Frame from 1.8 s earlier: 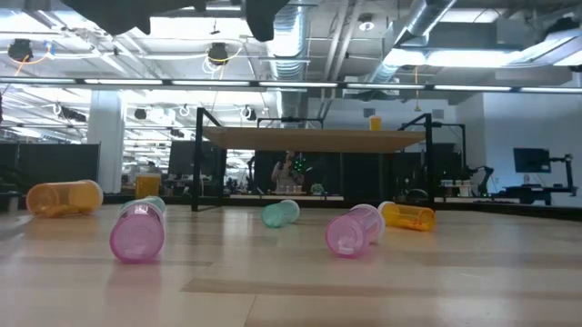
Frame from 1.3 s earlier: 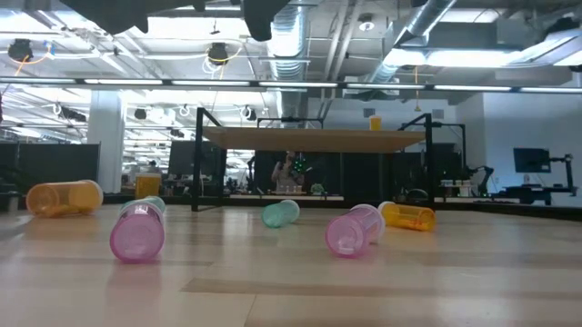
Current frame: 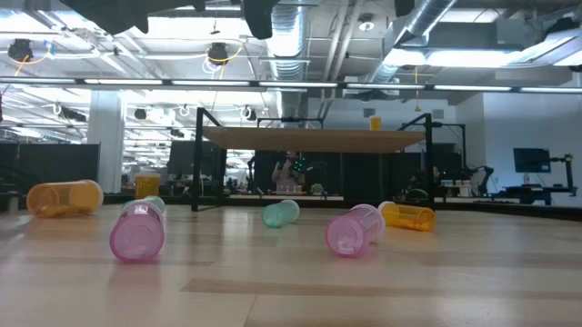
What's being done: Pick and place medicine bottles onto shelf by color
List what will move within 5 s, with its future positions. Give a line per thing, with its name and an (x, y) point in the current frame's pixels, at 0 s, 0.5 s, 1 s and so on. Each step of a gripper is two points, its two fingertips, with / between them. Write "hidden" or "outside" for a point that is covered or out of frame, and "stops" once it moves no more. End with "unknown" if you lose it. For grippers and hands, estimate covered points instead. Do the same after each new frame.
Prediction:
small orange pill bottle: hidden hidden hidden (314, 2) (314, 5) (314, 9) (313, 11) (313, 12) (313, 14) stops
robot's left gripper: outside outside outside (315, 4)/outside (314, 14)/(315, 4) (314, 15)/(315, 6) (314, 17)/(314, 8) (314, 19)/(314, 9) stops
robot's right gripper: outside outside outside outside outside outside/(322, 2) outside outside outside outside/(313, 11) outside/(313, 8)

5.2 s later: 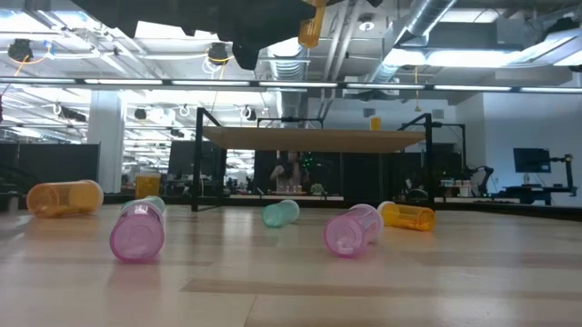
small orange pill bottle: (313, 19) (315, 26) (329, 53) (354, 75) (379, 87) (390, 96) (384, 112) (380, 122) stops
robot's left gripper: (313, 23)/(314, 14) (307, 48)/(310, 31) (275, 57)/(279, 41) (272, 51)/(276, 35) (272, 51)/(276, 34) (275, 44)/(279, 25) stops
robot's right gripper: outside/(313, 8) (310, 1)/(314, 12) (324, 37)/(328, 43) (346, 70)/(351, 72) (384, 78)/(390, 80) (384, 88)/(391, 90) (374, 110)/(381, 111) (372, 111)/(379, 111) (373, 111)/(380, 111) (372, 111)/(381, 112) (368, 102)/(379, 103)

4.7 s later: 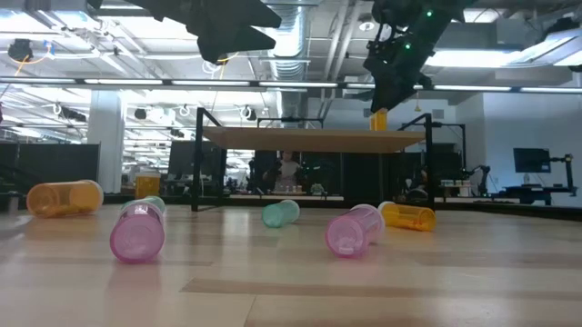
orange pill bottle with white cap: (406, 216) (406, 216) (406, 216) (406, 216) (406, 216) (406, 216) (406, 216) (401, 209) (394, 199) (378, 79) hidden
robot's left gripper: (275, 44)/(279, 26) (275, 44)/(279, 26) (271, 52)/(275, 35) (274, 46)/(278, 27) (273, 48)/(277, 29) (272, 52)/(275, 34) (272, 51)/(276, 34) (272, 51)/(276, 33) (275, 43)/(278, 25) outside outside
robot's right gripper: (371, 111)/(382, 112) (362, 83)/(374, 86) (382, 41)/(392, 45) (403, 75)/(413, 83) (394, 180)/(408, 177) (393, 180)/(407, 184) (394, 202)/(409, 203) (398, 230)/(412, 228) (401, 219)/(406, 219) (372, 81)/(378, 89) outside

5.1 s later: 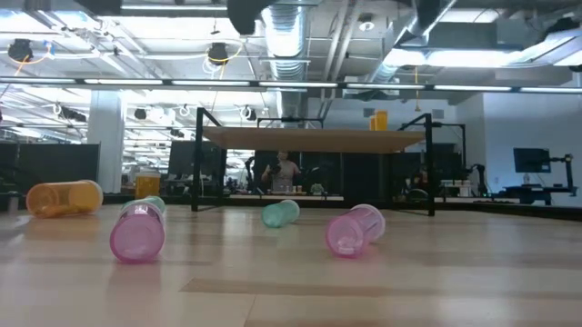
orange pill bottle with white cap: hidden hidden hidden hidden hidden (305, 5) (295, 26) (290, 39) (289, 43) (289, 43) (293, 46)
robot's left gripper: outside outside outside outside outside (303, 14)/(303, 4) (299, 34)/(300, 25) (298, 37)/(299, 29) (296, 43)/(297, 35) (296, 42)/(297, 34) (295, 47)/(298, 35)
robot's right gripper: outside outside outside outside outside outside/(330, 2) outside/(302, 8) (279, 7)/(289, 30) (274, 18)/(284, 39) (279, 28)/(285, 41) (281, 27)/(286, 38)

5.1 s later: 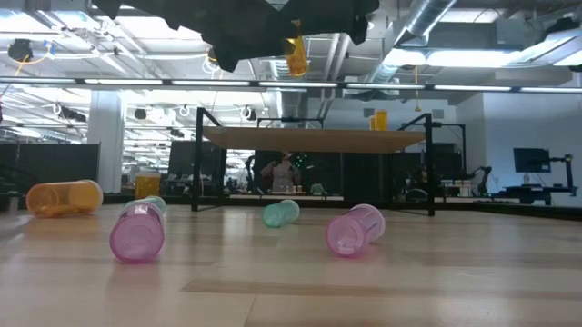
orange pill bottle with white cap: (294, 47) (300, 55) (314, 59) (357, 59) (384, 96) (387, 109) (386, 111) (386, 113) stops
robot's left gripper: (295, 48)/(298, 34) (282, 75)/(287, 62) (271, 84)/(276, 74) (272, 81)/(277, 71) (274, 77)/(280, 66) stops
robot's right gripper: (282, 26)/(287, 37) (284, 37)/(290, 46) (301, 30)/(307, 37) (354, 41)/(360, 47) (377, 84)/(384, 88) (377, 91)/(384, 94) (376, 91)/(383, 94) (381, 99)/(389, 102) (380, 103)/(388, 106) (380, 102)/(387, 105) (377, 99)/(388, 104)

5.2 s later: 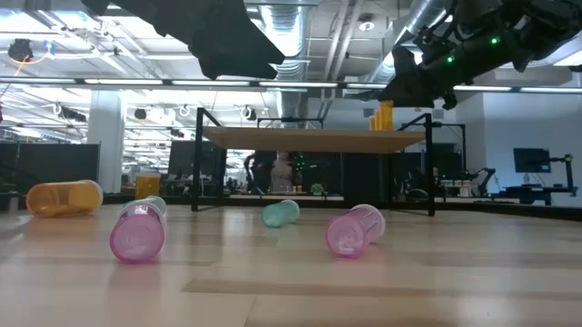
robot's left gripper: (276, 75)/(282, 63) (275, 77)/(281, 65) (270, 85)/(275, 75) (254, 107)/(259, 92) (215, 134)/(224, 128) (226, 125)/(235, 119) (249, 106)/(257, 95) stops
robot's right gripper: (376, 97)/(389, 104) (375, 76)/(387, 82) (409, 40)/(417, 51) (409, 48)/(411, 59) (392, 52)/(397, 62) (391, 51)/(395, 61) (402, 52)/(398, 63) (430, 109)/(419, 113) (426, 162)/(410, 155) (417, 144)/(402, 140) (424, 134)/(403, 129)

